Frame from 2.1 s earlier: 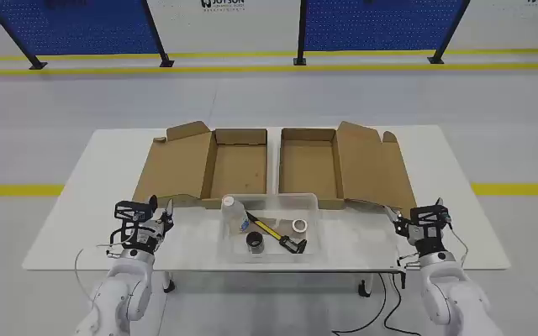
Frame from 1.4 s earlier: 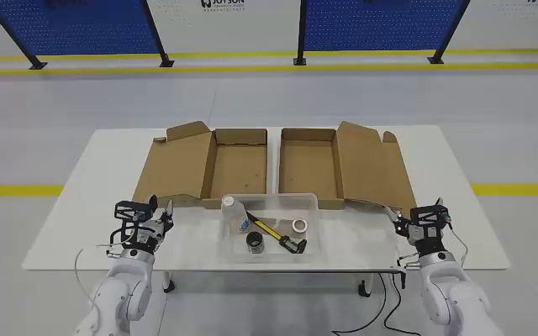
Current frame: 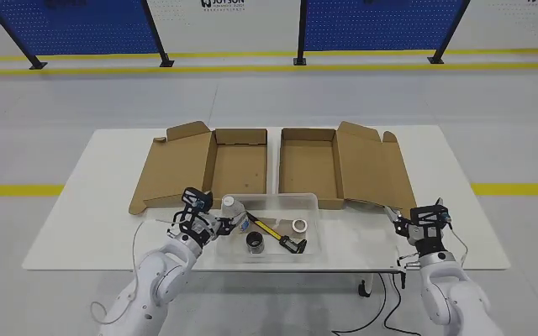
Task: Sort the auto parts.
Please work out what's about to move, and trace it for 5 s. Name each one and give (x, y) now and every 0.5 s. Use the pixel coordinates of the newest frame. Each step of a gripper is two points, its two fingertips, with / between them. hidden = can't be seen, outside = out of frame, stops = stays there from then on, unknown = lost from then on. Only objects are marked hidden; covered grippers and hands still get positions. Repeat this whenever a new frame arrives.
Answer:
clear water bottle: (235, 214) (235, 214) (238, 214) (240, 210) (246, 207) (246, 212) (249, 212) (252, 215) (251, 218) (248, 219) (249, 212)
white tape roll: (299, 226) (299, 226) (302, 228) (304, 230) (308, 234) stops
robot's left gripper: (207, 193)/(247, 215) (218, 198)/(255, 220) (221, 197)/(254, 215) (224, 196)/(249, 210) (228, 197)/(250, 209) (234, 196)/(249, 205) (235, 188)/(265, 207) (242, 191)/(259, 202) (245, 191)/(253, 196) (242, 190)/(250, 195) (244, 182)/(253, 188)

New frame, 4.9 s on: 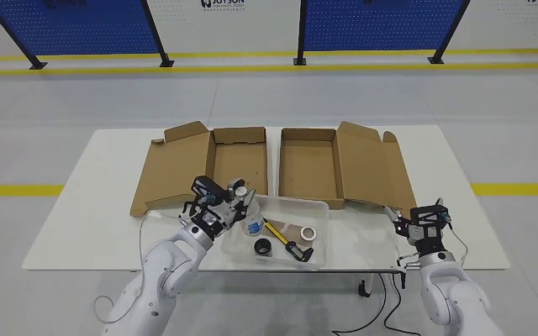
clear water bottle: (250, 213) (248, 200) (241, 175) (234, 165) (233, 164) (232, 152) (230, 158) (228, 162) (227, 166) stops
robot's left gripper: (244, 182)/(253, 188) (243, 173)/(252, 180) (233, 144)/(244, 149) (221, 137)/(232, 139) (223, 137)/(234, 140) (226, 123)/(236, 126) (226, 128)/(236, 131) (227, 133)/(236, 136) (220, 136)/(240, 143) (209, 129)/(251, 143) (213, 119)/(258, 138)

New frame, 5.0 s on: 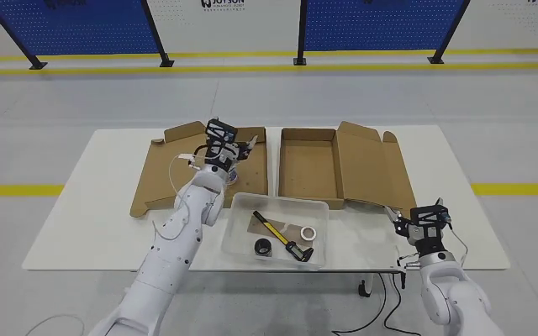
black cylindrical part: (263, 247) (263, 247) (263, 247) (263, 247) (263, 247) (263, 247) (263, 247) (264, 246) (265, 245) (268, 236) (272, 229)
robot's left gripper: (213, 119)/(258, 138) (252, 167)/(281, 207) (260, 199)/(288, 233) (255, 211)/(284, 240) (252, 218)/(281, 246) (249, 225)/(272, 245) (249, 231)/(265, 245) (253, 234)/(265, 246) (259, 240)/(260, 241) (263, 229)/(264, 230) (266, 224)/(267, 225)

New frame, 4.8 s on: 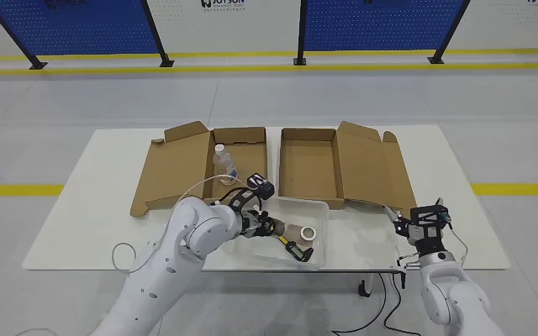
black cylindrical part: (273, 227) (271, 234) (248, 210) (229, 192) (221, 185) (220, 186) (218, 186) stops
robot's left gripper: (266, 221)/(267, 222) (264, 227)/(265, 228) (245, 206)/(246, 207) (216, 183)/(217, 184) (214, 181)/(215, 181) (214, 183)/(215, 183) (210, 181)/(212, 182) (212, 183)/(213, 183) (210, 182)/(212, 183) (203, 179)/(217, 185) (197, 172)/(237, 190)

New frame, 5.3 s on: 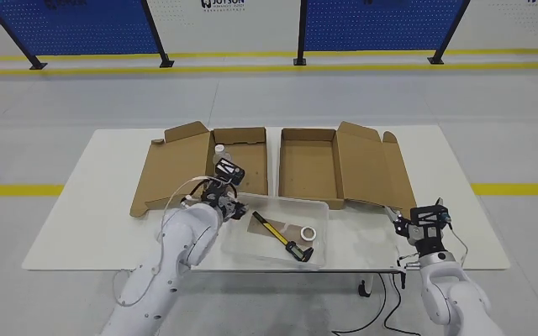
robot's left gripper: (210, 183)/(251, 207) (227, 203)/(257, 240) (233, 216)/(258, 257) (234, 206)/(265, 244) (211, 182)/(257, 208) (171, 178)/(222, 192) (150, 173)/(202, 182) stops
robot's right gripper: (385, 206)/(439, 199) (385, 206)/(439, 199) (385, 206)/(439, 199) (385, 206)/(439, 199) (385, 206)/(439, 199) (385, 206)/(439, 199) (366, 205)/(419, 192) (317, 228)/(364, 201) (291, 229)/(334, 202) (271, 225)/(310, 194) (269, 224)/(308, 194)

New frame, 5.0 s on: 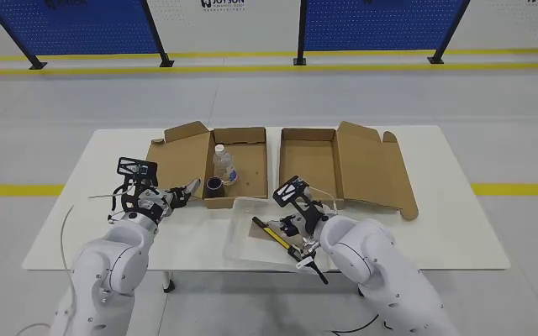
yellow and black caliper: (286, 244) (286, 244) (286, 244) (286, 244) (286, 244) (286, 244) (286, 244) (286, 244) (282, 241) (279, 233) (277, 223)
robot's right gripper: (269, 224)/(308, 194) (263, 227)/(300, 193) (260, 240)/(296, 212) (273, 248)/(303, 225) (279, 250)/(301, 233) (282, 251)/(300, 237) (283, 256)/(300, 243) (289, 254)/(299, 246) (285, 249)/(293, 243) (283, 243)/(292, 237) (278, 232)/(286, 228)

